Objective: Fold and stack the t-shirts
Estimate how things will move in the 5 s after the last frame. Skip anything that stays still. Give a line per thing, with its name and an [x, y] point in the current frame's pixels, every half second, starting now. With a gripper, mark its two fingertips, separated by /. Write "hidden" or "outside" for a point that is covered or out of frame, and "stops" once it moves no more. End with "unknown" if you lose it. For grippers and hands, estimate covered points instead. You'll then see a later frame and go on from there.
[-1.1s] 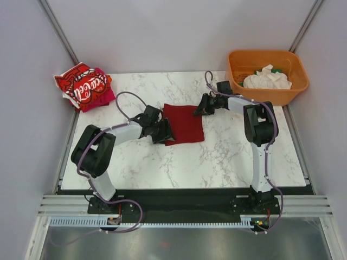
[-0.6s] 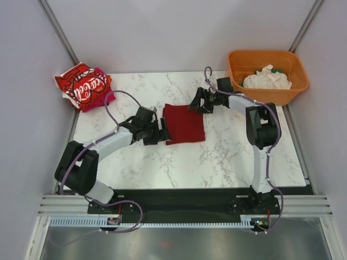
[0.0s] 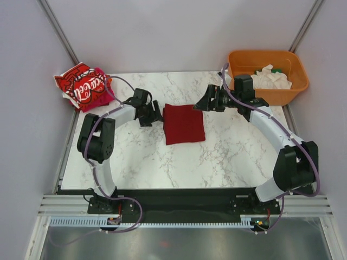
folded dark red t-shirt: [184, 124] [184, 124] [184, 126] [184, 126] [184, 126] [184, 126] [184, 126] [185, 126] [170, 115] [156, 102] [136, 85]
robot's left gripper: [153, 125]/[164, 121] [164, 124]/[173, 119] [158, 129]/[166, 124] [167, 132]/[177, 128] [161, 130]/[172, 126] [159, 134]/[172, 129] [164, 131]/[173, 128] [171, 129]/[171, 129] [156, 109]/[156, 109] [148, 99]/[148, 99] [129, 74]/[129, 74]
robot's right gripper: [194, 107]/[204, 108] [195, 110]/[205, 111] [195, 112]/[205, 113] [195, 113]/[205, 114] [195, 113]/[205, 114] [195, 113]/[205, 114] [195, 115]/[206, 116] [194, 116]/[205, 117] stops

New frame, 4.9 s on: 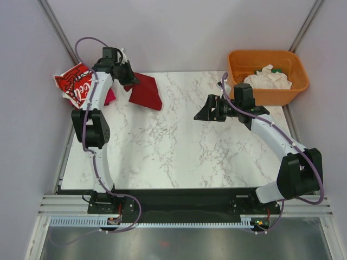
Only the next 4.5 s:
folded dark red t-shirt: [144, 91] [112, 70] [89, 60] [85, 78] [85, 87] [83, 89] stops
robot's left gripper: [138, 83]/[138, 83] [106, 59]/[106, 59] [77, 51]/[77, 51] [75, 82]/[76, 79] [71, 97]/[77, 85] [59, 101]/[66, 85] [52, 108]/[60, 90] [111, 119]/[125, 110] [132, 140]/[148, 139] [132, 141]/[148, 140]
robot's right gripper: [195, 118]/[205, 118] [195, 117]/[205, 118] [193, 119]/[203, 119] [190, 121]/[200, 120] [189, 122]/[199, 122] [189, 123]/[199, 123] [188, 124]/[198, 123] [183, 128]/[192, 120] [202, 129]/[215, 120] [209, 130]/[224, 124]

